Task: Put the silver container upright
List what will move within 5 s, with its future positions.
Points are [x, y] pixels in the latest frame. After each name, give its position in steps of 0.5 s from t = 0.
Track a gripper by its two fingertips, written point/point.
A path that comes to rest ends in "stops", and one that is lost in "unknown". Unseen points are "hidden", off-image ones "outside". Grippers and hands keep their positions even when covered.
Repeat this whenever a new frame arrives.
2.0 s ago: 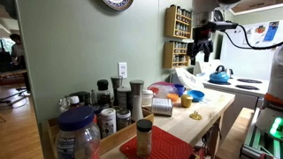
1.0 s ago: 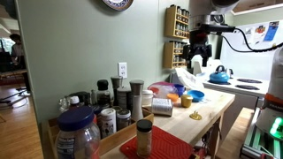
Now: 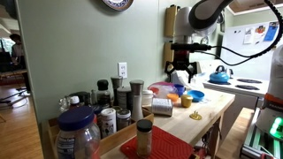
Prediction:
gripper: [188, 83]/[171, 82] [187, 84]/[170, 83] [188, 91]/[173, 89] [185, 97]/[175, 94] [180, 103]/[176, 99] [177, 106]/[174, 101] [174, 106]/[172, 102] [172, 108]/[170, 104] stops

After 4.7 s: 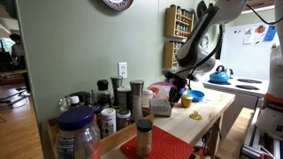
silver rectangular tin: [161, 108] [165, 107] [169, 107] [171, 107] [173, 106] [173, 106] [174, 106] [173, 106] [167, 107] stops
gripper: [170, 108]/[169, 104] [171, 107]/[169, 104] [179, 106]/[176, 103] [182, 102]/[178, 99] [181, 98]/[176, 96] [180, 97]/[176, 94] [180, 95]/[176, 92] [178, 94]/[174, 92] [175, 91]/[168, 87] [177, 86]/[166, 83] [184, 75]/[168, 75]

